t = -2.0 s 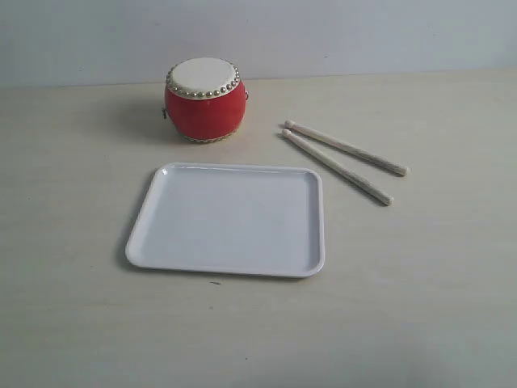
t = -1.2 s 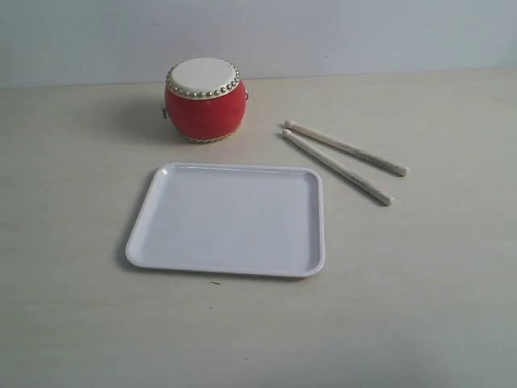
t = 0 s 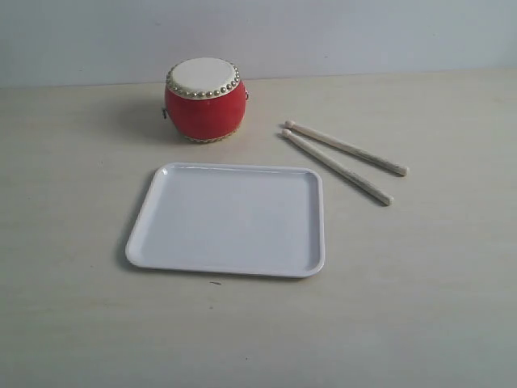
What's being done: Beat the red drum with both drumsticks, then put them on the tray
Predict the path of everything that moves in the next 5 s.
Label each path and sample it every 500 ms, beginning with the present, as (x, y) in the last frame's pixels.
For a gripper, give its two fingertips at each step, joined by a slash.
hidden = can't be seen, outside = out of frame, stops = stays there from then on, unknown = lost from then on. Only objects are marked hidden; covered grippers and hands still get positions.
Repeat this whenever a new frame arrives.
wooden drumstick: (337, 167) (337, 167) (337, 167) (337, 167) (337, 167) (337, 167) (337, 167) (336, 168) (334, 169) (335, 161) (338, 129)
robot's right gripper: outside outside (426, 146)/(426, 146) (359, 177)/(373, 167) (351, 184)/(368, 171) (350, 182)/(367, 169) (350, 181)/(366, 168) (351, 198)/(367, 185) (354, 194)/(362, 188) (354, 187)/(362, 182) (359, 154)/(368, 148)

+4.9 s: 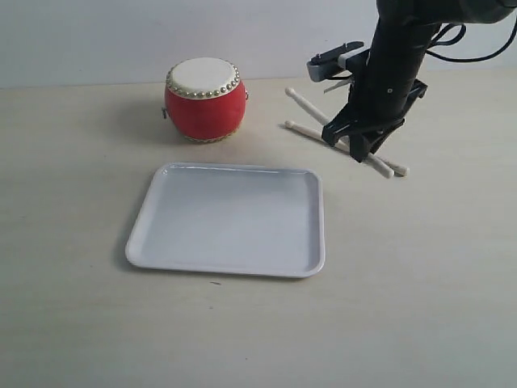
wooden drumstick: (339, 133) (333, 112) (268, 81) (217, 54) (217, 52) (217, 52) (217, 51) (218, 49) (221, 48) (220, 59) (214, 62)
robot's left gripper: outside outside outside outside outside outside outside outside (127, 64)/(127, 64) (151, 64)/(165, 62) (187, 66)/(202, 63)
robot's right gripper: (356, 160)/(365, 154) (349, 142)/(359, 138) (236, 113)/(243, 110) (215, 87)/(220, 82) (215, 86)/(220, 81) (215, 86)/(220, 81) (215, 86)/(220, 81) (217, 85)/(222, 79) (220, 86)/(225, 81) (216, 97)/(222, 93) (210, 96)/(215, 94)

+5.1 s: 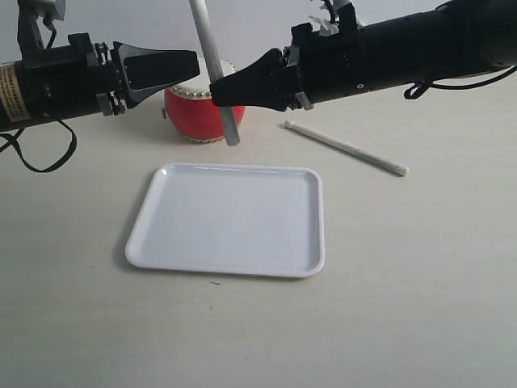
wooden drumstick: (213, 62) (193, 80) (194, 76) (194, 76) (194, 76) (194, 75) (193, 74) (193, 74) (192, 78) (163, 82) (132, 82)
robot's left gripper: (187, 66)/(202, 63) (198, 65)/(213, 61) (199, 65)/(214, 61) (203, 68)/(212, 65) (204, 68)/(211, 65) (207, 67)/(211, 65) (207, 67)/(211, 65) (207, 67)/(211, 65) (207, 67)/(211, 66) (173, 92)/(181, 92) (141, 97)/(152, 98)
robot's right gripper: (209, 97)/(214, 95) (191, 112)/(197, 111) (188, 111)/(195, 109) (188, 111)/(195, 109) (188, 111)/(195, 109) (189, 111)/(195, 109) (186, 109)/(196, 106) (181, 108)/(202, 102) (266, 101)/(288, 90) (349, 107)/(376, 85) (361, 98)/(387, 76)

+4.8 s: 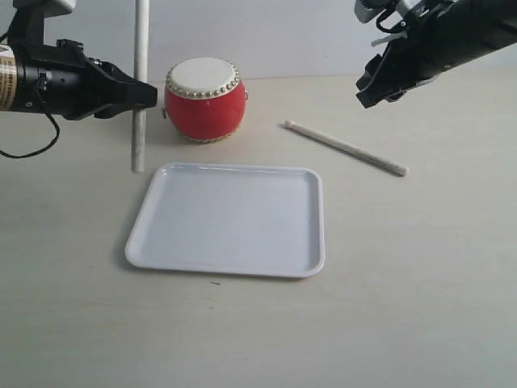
wooden drumstick: (140, 85) (121, 78) (20, 97) (52, 138) (77, 144) (81, 140) (82, 136) stops
robot's left gripper: (149, 95)/(159, 96) (126, 93)/(137, 94) (7, 97)/(23, 100) (52, 164)/(66, 168) (77, 161)/(90, 166) (79, 157)/(91, 162) stops
robot's right gripper: (357, 90)/(384, 67) (353, 129)/(376, 110) (355, 129)/(377, 110) (358, 132)/(380, 113) (359, 132)/(374, 112) (354, 154)/(365, 136) (357, 155)/(367, 139) (356, 154)/(366, 138) (358, 156)/(367, 141) (360, 160)/(368, 145) (363, 169)/(371, 154)

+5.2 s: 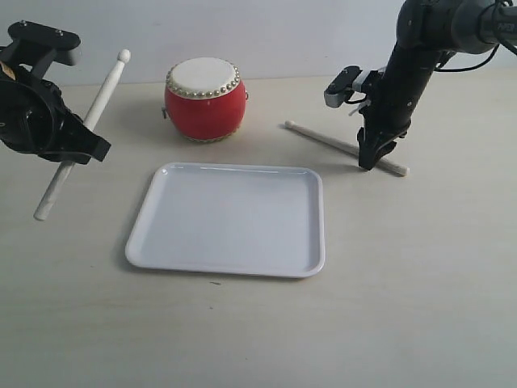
wooden drumstick: (82, 136) (82, 136) (86, 119) (106, 106) (122, 109) (126, 105) (129, 97) (133, 97) stops
wooden drumstick: (347, 148) (345, 150) (343, 110) (336, 77) (308, 72) (286, 67) (279, 62) (279, 64) (261, 59) (267, 70) (287, 55)
robot's left gripper: (80, 153)/(93, 158) (80, 153)/(93, 158) (80, 153)/(92, 158) (99, 107)/(110, 113) (114, 122)/(123, 129) (116, 125)/(125, 131) (121, 112)/(130, 118) (123, 110)/(132, 116) (121, 111)/(131, 117) (120, 110)/(129, 116) (120, 102)/(130, 108)
robot's right gripper: (364, 169)/(371, 155) (367, 165)/(370, 159) (371, 133)/(377, 127) (349, 95)/(356, 90) (322, 105)/(329, 99) (307, 92)/(314, 86) (297, 89)/(305, 84) (305, 87)/(313, 81) (282, 82)/(290, 74) (284, 111)/(291, 103) (308, 87)/(315, 79)

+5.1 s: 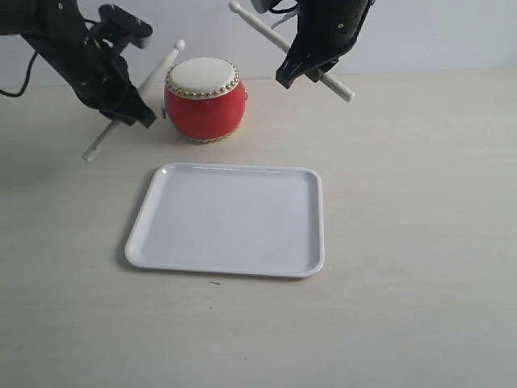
wooden drumstick: (134, 101) (139, 117) (142, 112) (138, 108) (130, 101) (132, 105) (128, 105) (126, 101) (125, 97) (122, 87) (117, 69)
wooden drumstick: (292, 52) (280, 83) (278, 78) (276, 73) (272, 80) (278, 63) (273, 84) (269, 91) (266, 97) (267, 100) (275, 99)
robot's left gripper: (125, 114)/(134, 120) (126, 125)/(135, 130) (134, 120)/(143, 126) (123, 147)/(131, 153) (121, 113)/(131, 118) (127, 153)/(135, 159) (119, 124)/(128, 129) (135, 119)/(144, 125) (121, 142)/(130, 148) (115, 115)/(125, 121) (118, 101)/(128, 107)
robot's right gripper: (311, 79)/(319, 71) (299, 98)/(306, 90) (302, 123)/(307, 114) (295, 87)/(303, 79) (294, 134)/(299, 125) (303, 77)/(311, 68) (296, 109)/(303, 100) (306, 99)/(312, 90) (293, 92)/(301, 84) (305, 128)/(310, 119) (295, 112)/(302, 105)

